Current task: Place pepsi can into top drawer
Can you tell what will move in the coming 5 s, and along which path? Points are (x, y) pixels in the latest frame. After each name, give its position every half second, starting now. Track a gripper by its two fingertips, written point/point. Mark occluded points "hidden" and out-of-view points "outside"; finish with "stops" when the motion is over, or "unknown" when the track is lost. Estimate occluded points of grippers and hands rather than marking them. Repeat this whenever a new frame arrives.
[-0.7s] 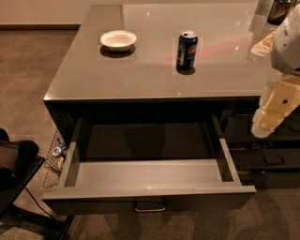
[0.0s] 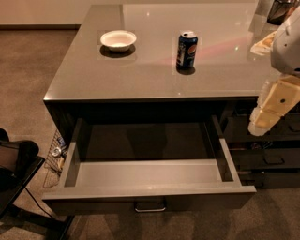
blue pepsi can: (187, 50) (187, 50) (187, 50) (187, 50) (187, 50) (187, 50) (187, 50) (187, 50) (187, 50) (184, 50) (180, 51)
robot gripper: (255, 131)/(252, 50) (243, 111)/(251, 39) (231, 91)/(250, 29) (219, 78)/(249, 24) (208, 78)/(246, 28) (195, 77)/(238, 34) (185, 70)/(227, 35) (178, 61)/(217, 34) (170, 54)/(203, 33) (166, 48)/(190, 34) (168, 46)/(184, 35)

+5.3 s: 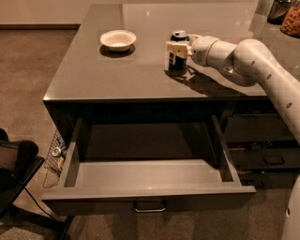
blue pepsi can: (179, 51) (178, 52) (175, 64) (167, 89) (159, 109) (141, 122) (124, 134) (121, 142) (120, 145) stops
robot gripper: (167, 45)/(182, 35) (166, 50)/(183, 37) (162, 63)/(182, 46) (154, 89)/(172, 69) (146, 110)/(162, 90) (129, 124)/(143, 105) (113, 138)/(126, 119) (110, 146)/(121, 128) (108, 149)/(119, 131) (107, 149)/(118, 130) (105, 149)/(117, 129)

